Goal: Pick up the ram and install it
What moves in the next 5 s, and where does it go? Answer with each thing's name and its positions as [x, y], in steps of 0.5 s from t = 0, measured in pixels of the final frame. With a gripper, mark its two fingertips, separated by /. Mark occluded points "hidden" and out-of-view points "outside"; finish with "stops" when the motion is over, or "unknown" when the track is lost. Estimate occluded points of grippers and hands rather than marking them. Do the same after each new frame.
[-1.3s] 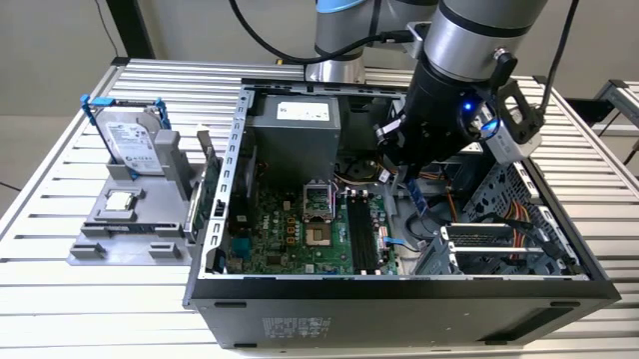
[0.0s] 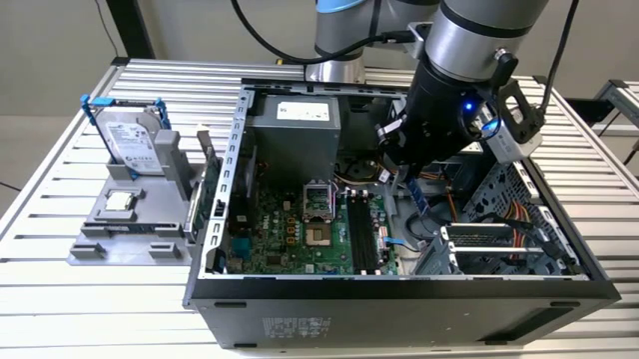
blue RAM stick: [407, 179] [407, 180] [407, 181] [407, 182] [406, 183] [406, 184] [405, 185] [405, 186] [403, 187] [401, 189] [399, 191]
gripper: [407, 177]/[407, 177] [407, 177]/[407, 177] [407, 178]/[407, 178] [407, 179]/[407, 179] [406, 181]/[406, 181] [406, 183]/[406, 183] [406, 184]/[406, 184] [405, 185]/[405, 185] [404, 187]/[404, 187] stops

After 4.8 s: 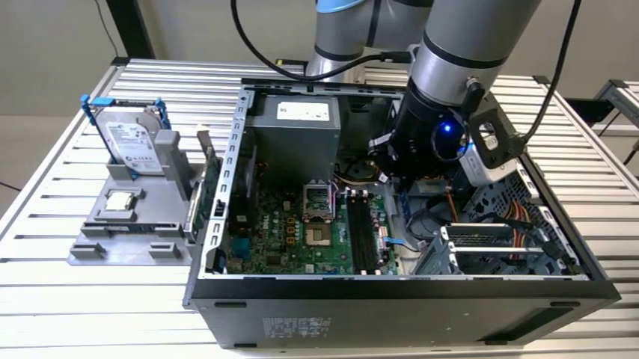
blue RAM stick: [399, 190] [399, 192] [398, 194] [396, 196] [394, 200] [394, 202] [392, 204] [391, 206] [390, 208] stops
gripper: [401, 190]/[401, 190] [400, 190]/[400, 190] [399, 192]/[399, 192] [398, 196]/[398, 196] [396, 199]/[396, 199] [396, 201]/[396, 201] [395, 203]/[395, 203] [393, 204]/[393, 204] [391, 205]/[391, 205] stops

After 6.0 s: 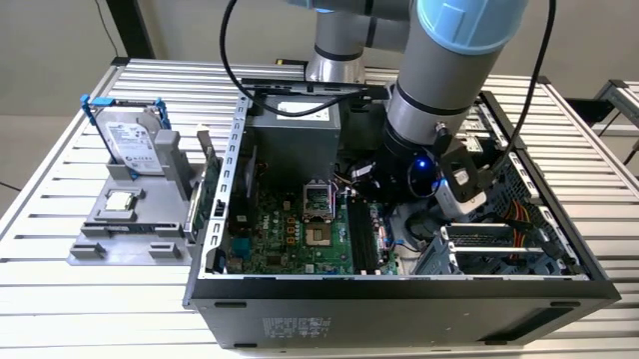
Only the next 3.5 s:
blue RAM stick: [383, 215] [382, 217] [381, 219] [380, 221] [379, 222] [378, 224] stops
gripper: [384, 213]/[384, 213] [382, 215]/[382, 215] [381, 217]/[381, 217] [380, 219]/[380, 219] [379, 221]/[379, 221] stops

